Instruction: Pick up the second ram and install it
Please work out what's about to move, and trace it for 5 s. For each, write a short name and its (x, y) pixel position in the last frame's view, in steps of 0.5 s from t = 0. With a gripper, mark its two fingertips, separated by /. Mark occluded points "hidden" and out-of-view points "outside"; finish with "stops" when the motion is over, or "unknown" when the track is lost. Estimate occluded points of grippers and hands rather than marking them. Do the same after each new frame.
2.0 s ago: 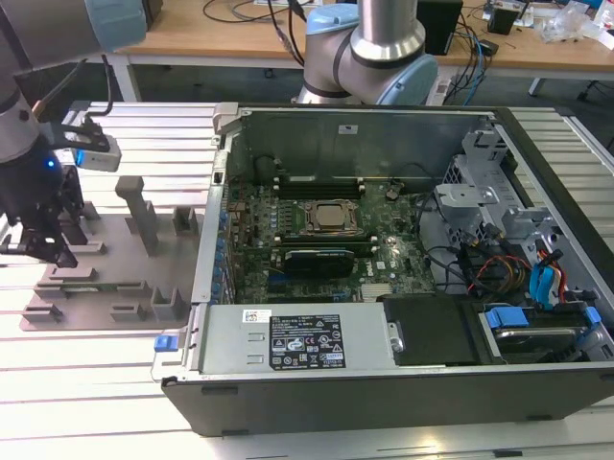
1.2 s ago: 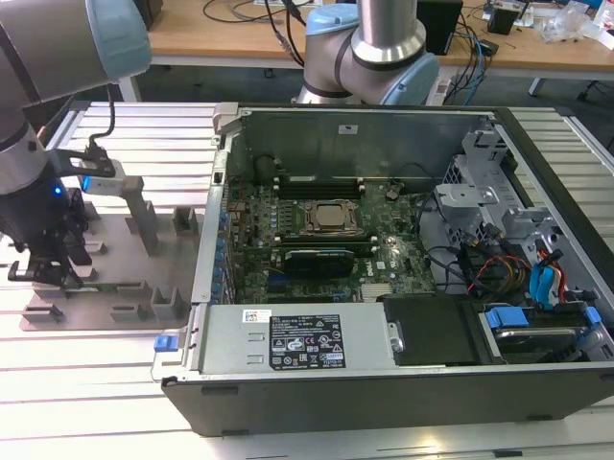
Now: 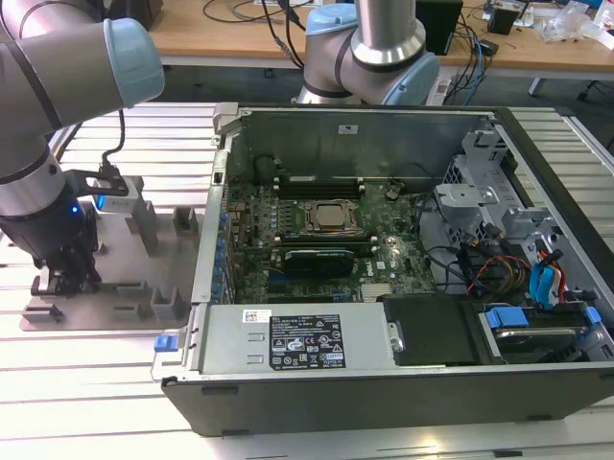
green RAM stick: (90, 288) (89, 288) (89, 287) (88, 286) (87, 285) (84, 281) (82, 277) (79, 273) (76, 268) (74, 263) (70, 257)
gripper: (89, 289)/(90, 284) (89, 288)/(90, 283) (88, 287)/(89, 283) (88, 286)/(89, 282) (87, 285)/(88, 282) (85, 281)/(86, 278) (83, 277)/(84, 274) (80, 273)/(81, 270) (77, 268)/(78, 265) (75, 263)/(76, 260) (71, 257)/(72, 254)

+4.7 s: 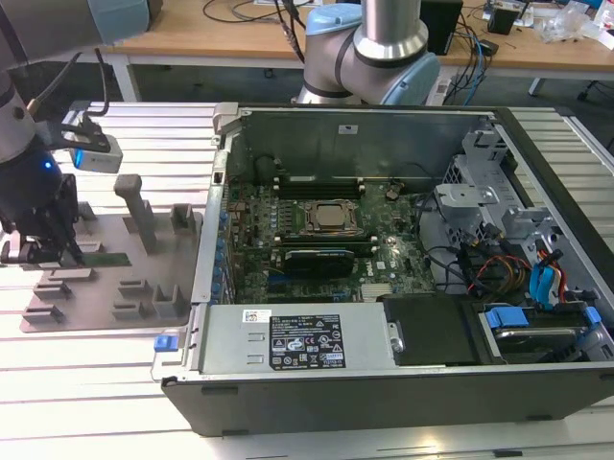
green RAM stick: (73, 261) (69, 254) (65, 248) (61, 242) (57, 236) (53, 231) (48, 224) (43, 217) (39, 210) (34, 203) (28, 194)
gripper: (74, 261)/(75, 258) (68, 254)/(69, 251) (64, 248)/(65, 245) (59, 243)/(61, 241) (55, 237)/(57, 234) (51, 232)/(53, 229) (45, 225)/(47, 222) (40, 218)/(42, 215) (34, 211)/(36, 208) (29, 204)/(31, 201) (22, 195)/(24, 192)

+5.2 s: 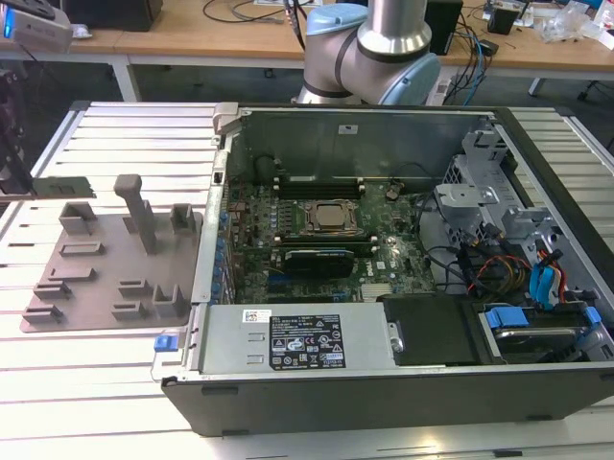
green RAM stick: (26, 190) (20, 180) (13, 170) (7, 158) (13, 154) (34, 153) (72, 153) (105, 153) (130, 152) (150, 152) (169, 152)
gripper: (19, 191)/(21, 188) (13, 181)/(15, 178) (7, 170)/(9, 168) (1, 159)/(3, 156) outside (28, 154)/(29, 151) (68, 154)/(70, 151) (103, 154)/(105, 151) (128, 154)/(130, 151) (148, 154)/(149, 151) (167, 154)/(168, 151)

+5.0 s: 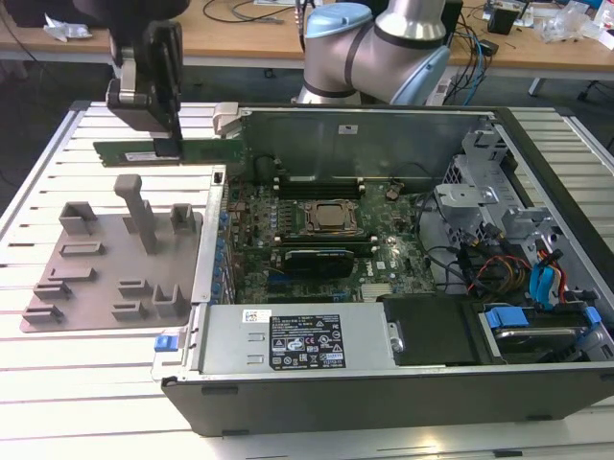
green RAM stick: (169, 152) (190, 152) (209, 151) (227, 151) (250, 153) (273, 154) (295, 156) (307, 163) (318, 171) (328, 176) (330, 177)
gripper: (167, 154)/(168, 151) (188, 154)/(189, 151) (207, 153)/(208, 150) (225, 153)/(226, 150) (249, 154)/(249, 151) (272, 155)/(272, 153) (295, 157)/(295, 154) (308, 165)/(308, 162) (319, 172)/(319, 169) (329, 177)/(329, 175) (332, 178)/(332, 175)

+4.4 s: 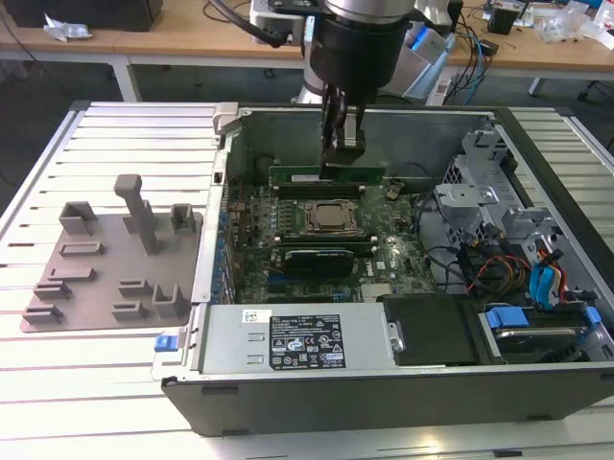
green RAM stick: (327, 176) (330, 177) (333, 178) (335, 178) (338, 179) (339, 180) (339, 180) (339, 181) (338, 184) (337, 188) (337, 191)
gripper: (328, 177)/(328, 174) (331, 178)/(331, 175) (334, 179)/(334, 176) (337, 179)/(337, 176) (340, 180)/(340, 177) (340, 181)/(340, 178) (340, 181)/(340, 179) (340, 182)/(340, 179) (340, 185)/(340, 182) (339, 189)/(339, 186) (339, 192)/(339, 189)

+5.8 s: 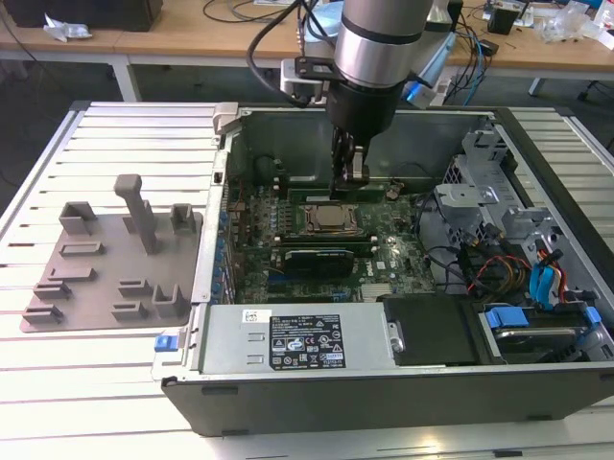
green RAM stick: (336, 197) (336, 200) (336, 203) (335, 206) (335, 209) (334, 215) (332, 222) (331, 229) (329, 233) stops
gripper: (338, 198)/(338, 195) (337, 200)/(337, 197) (337, 203)/(337, 200) (336, 206)/(336, 204) (336, 210)/(336, 207) (334, 216)/(334, 213) (333, 223)/(333, 220) (331, 229)/(331, 226) (330, 233)/(330, 230) stops

